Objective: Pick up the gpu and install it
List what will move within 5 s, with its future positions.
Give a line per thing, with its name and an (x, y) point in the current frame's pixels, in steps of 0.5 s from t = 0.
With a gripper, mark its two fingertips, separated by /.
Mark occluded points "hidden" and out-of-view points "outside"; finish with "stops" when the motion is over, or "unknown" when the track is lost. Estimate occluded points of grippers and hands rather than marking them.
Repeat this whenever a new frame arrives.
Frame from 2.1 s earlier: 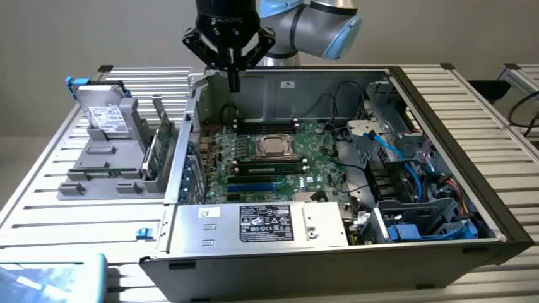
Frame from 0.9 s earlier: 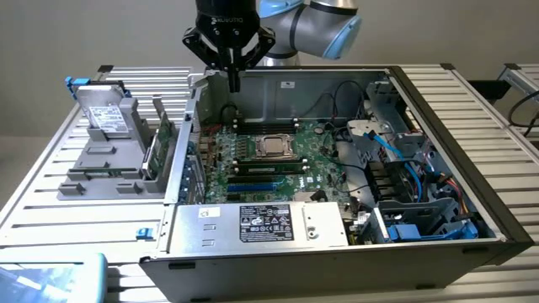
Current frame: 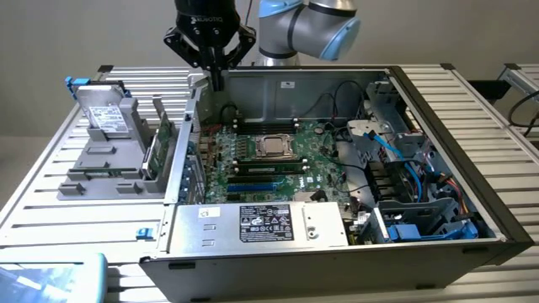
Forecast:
gripper: (220, 86)/(218, 86) (207, 87)/(206, 87) (194, 88)/(193, 88) (180, 90)/(179, 90) (166, 91)/(165, 91) (153, 92)/(152, 92) (147, 95)/(146, 95) (141, 96)/(140, 96) stops

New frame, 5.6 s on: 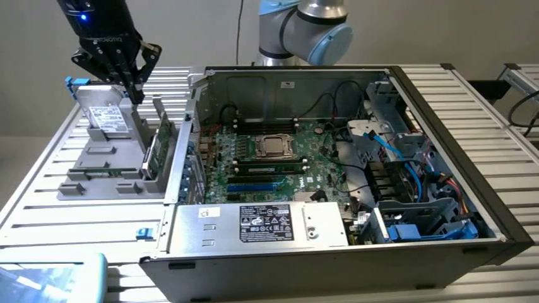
gripper: (138, 99)/(137, 99) (138, 99)/(137, 99) (143, 99)/(133, 99) (143, 99)/(126, 100) (138, 102)/(122, 103) (140, 106)/(123, 107) (143, 110)/(123, 111) (145, 114)/(125, 114) (146, 117)/(126, 118) (148, 120)/(128, 120) (148, 124)/(129, 125)

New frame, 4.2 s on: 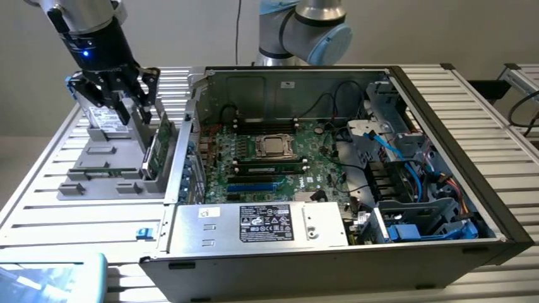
gripper: (147, 119)/(127, 120) (148, 120)/(128, 121) (149, 126)/(129, 127) (150, 129)/(131, 130) (151, 132)/(132, 133) (152, 133)/(133, 134) (154, 135)/(135, 136) (155, 138)/(136, 139) (157, 141)/(138, 142) (159, 143)/(140, 144) (160, 144)/(142, 145)

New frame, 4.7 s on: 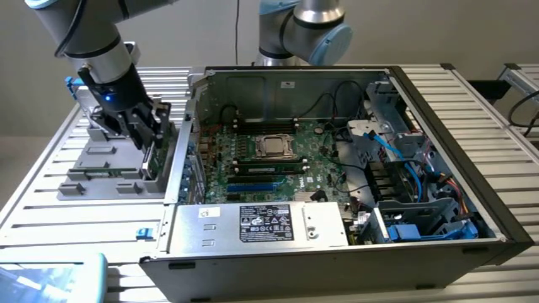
green graphics card: (157, 145) (157, 145) (157, 145) (157, 145) (157, 145) (157, 145) (156, 145) (155, 144) (154, 142) (151, 136) (148, 130)
gripper: (159, 144)/(141, 144) (160, 145)/(142, 146) (162, 146)/(144, 147) (163, 148)/(145, 149) (164, 149)/(146, 149) (164, 149)/(146, 150) (160, 150)/(150, 150) (160, 150)/(151, 150) (158, 146)/(149, 146) (155, 138)/(146, 139) (152, 130)/(143, 130)

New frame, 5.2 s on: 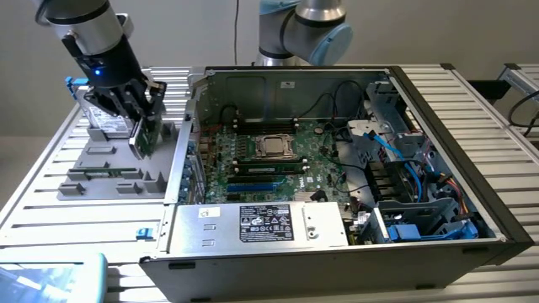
green graphics card: (147, 127) (144, 118) (141, 110) (138, 101) (137, 90) (140, 79) (148, 72) (158, 69) (171, 69) (183, 69) (194, 70)
gripper: (151, 126)/(141, 127) (147, 117)/(138, 118) (144, 108)/(134, 108) (141, 97)/(131, 98) (140, 86)/(129, 87) (144, 74)/(132, 75) (152, 65)/(141, 65) (164, 62)/(152, 63) (176, 62)/(165, 62) (188, 62)/(176, 62) (200, 62)/(188, 62)

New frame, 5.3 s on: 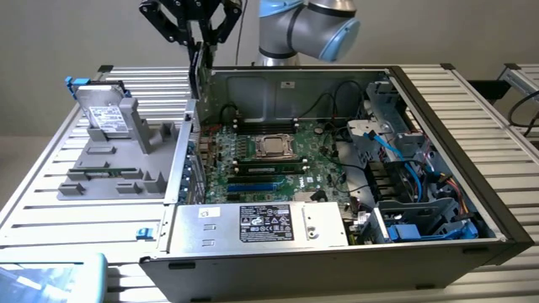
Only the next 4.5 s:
green graphics card: (201, 71) (215, 77) (228, 82) (242, 85) (257, 86) (265, 88) (270, 90) (274, 92) (277, 94) (278, 96)
gripper: (207, 63)/(196, 63) (221, 68)/(209, 67) (234, 73)/(222, 73) (248, 79)/(237, 79) (262, 83)/(251, 83) (273, 87)/(262, 87) (273, 87)/(262, 87) (275, 88)/(264, 88) (278, 92)/(267, 92) (278, 94)/(268, 94)

